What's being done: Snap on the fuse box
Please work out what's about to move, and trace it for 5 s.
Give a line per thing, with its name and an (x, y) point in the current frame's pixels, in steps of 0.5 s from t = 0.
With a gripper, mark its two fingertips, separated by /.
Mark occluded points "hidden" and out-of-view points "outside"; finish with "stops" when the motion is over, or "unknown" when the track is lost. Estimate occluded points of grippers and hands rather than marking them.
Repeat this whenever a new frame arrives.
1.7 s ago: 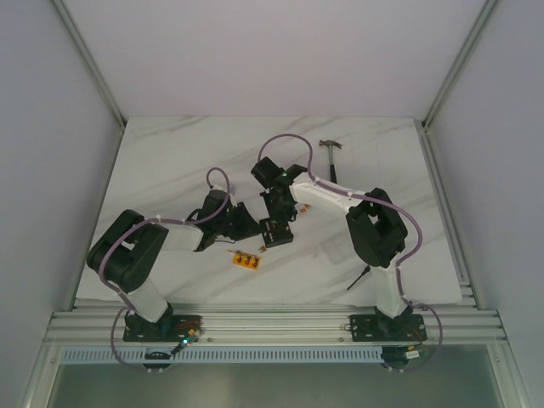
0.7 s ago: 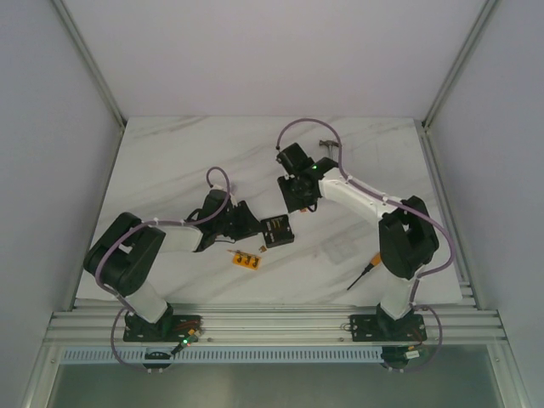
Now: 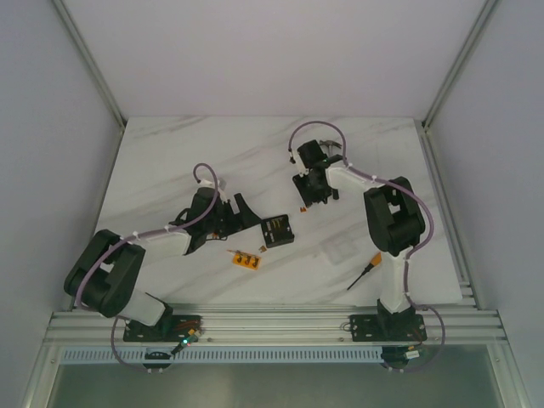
small orange blade fuse: hidden hidden (308, 204) (307, 204) (307, 203) (315, 222) (319, 232) (319, 232) (314, 232) hidden hidden
small orange blade fuse: (303, 210) (298, 206) (293, 202) (293, 202) (293, 202) (293, 202) (293, 202) (293, 202) (293, 202) hidden hidden
right gripper: (306, 207)/(324, 202) (305, 205)/(321, 202) (303, 204)/(319, 201) (303, 203)/(315, 201) (303, 201)/(312, 200) (305, 208)/(315, 205) (307, 214)/(323, 212) (311, 234)/(328, 230) (303, 237)/(321, 234) (302, 234)/(317, 231) (304, 230)/(317, 228)

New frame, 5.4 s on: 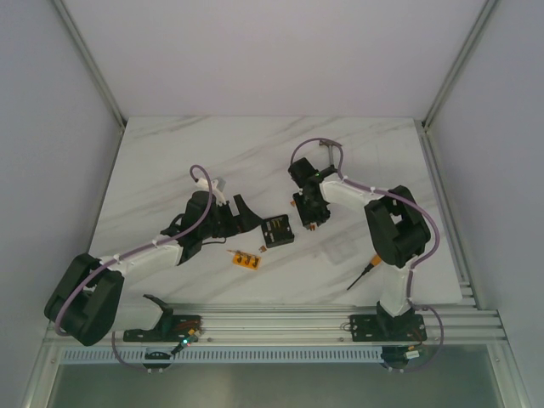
small orange blade fuse: (312, 226) (311, 227) (303, 218) hidden hidden hidden hidden (269, 207) (277, 217) (279, 222) (279, 224)
left gripper: (238, 196)/(263, 222) (238, 196)/(263, 222) (243, 196)/(269, 221) (251, 200)/(279, 219) (266, 209)/(280, 218) (273, 212)/(278, 217) (271, 210)/(274, 215) (269, 209)/(270, 213) (275, 217)/(275, 220) (277, 222)/(277, 225) (276, 224)/(276, 228)
right gripper: (306, 227)/(317, 224) (309, 228)/(314, 226) (301, 219)/(306, 218) (289, 211)/(293, 213) (279, 209)/(283, 214) (277, 208)/(283, 214) (279, 206)/(289, 214) (281, 204)/(296, 214) (282, 214)/(304, 222) (280, 220)/(297, 227) (280, 223)/(289, 229)

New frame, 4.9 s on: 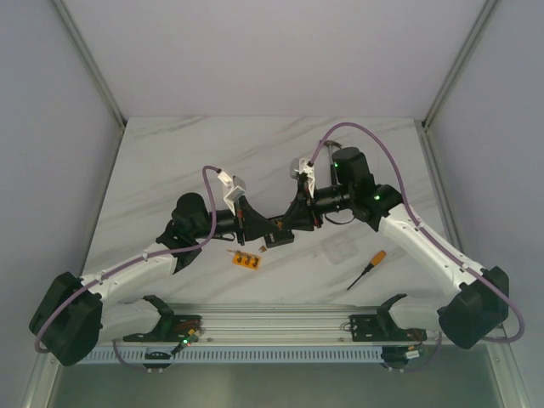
left gripper: (276, 224)/(276, 228) (276, 224)/(276, 228) (277, 225)/(277, 229) (273, 224)/(274, 229) (268, 223)/(270, 229) (263, 221)/(266, 229) stops

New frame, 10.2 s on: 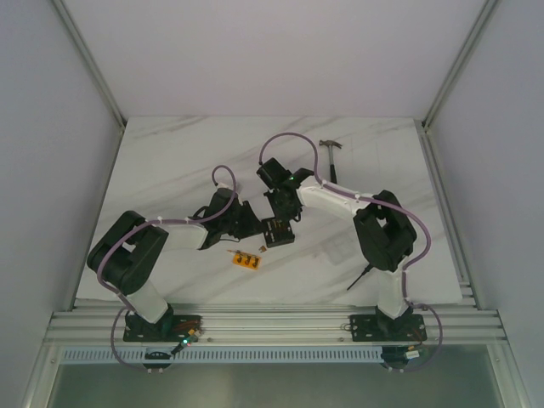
left gripper: (263, 224)/(264, 230) (263, 224)/(264, 231) (263, 224)/(264, 231) (263, 224)/(264, 231) (263, 224)/(264, 231) (249, 205)/(264, 226) (240, 196)/(262, 222) stops
right gripper: (278, 221)/(283, 220) (277, 221)/(282, 220) (279, 223)/(284, 222) (279, 224)/(284, 223) (279, 224)/(284, 224) (287, 210)/(300, 207) (289, 203)/(305, 199) (289, 203)/(302, 199) (290, 203)/(300, 200) (291, 202)/(299, 200) (295, 207)/(302, 205)

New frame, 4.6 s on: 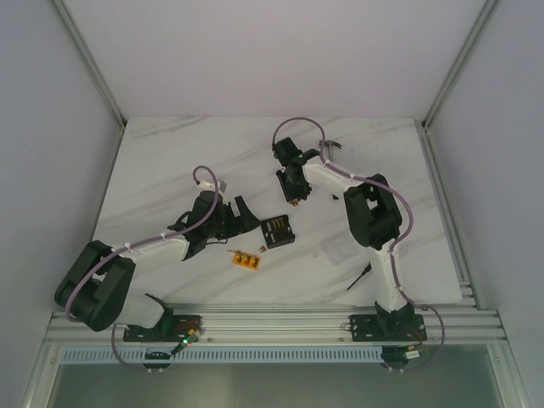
small orange blade fuse: (295, 202) (300, 208) (303, 210) (303, 211) (303, 211) (303, 211) hidden hidden hidden hidden hidden
left gripper: (239, 196)/(261, 223) (241, 197)/(262, 224) (247, 197)/(268, 224) (247, 195)/(270, 220) (247, 194)/(269, 219) (246, 194)/(269, 219) (249, 194)/(274, 217) (253, 195)/(281, 214) (260, 199)/(281, 213) (271, 206)/(280, 213) (276, 211)/(279, 215)
right gripper: (292, 202)/(298, 200) (296, 208)/(303, 206) (299, 210)/(309, 208) (297, 213)/(314, 208) (297, 212)/(312, 207) (300, 212)/(309, 207) (294, 209)/(300, 207) (286, 205)/(290, 207) (281, 205)/(285, 209) (278, 206)/(281, 210) (277, 207)/(285, 213)

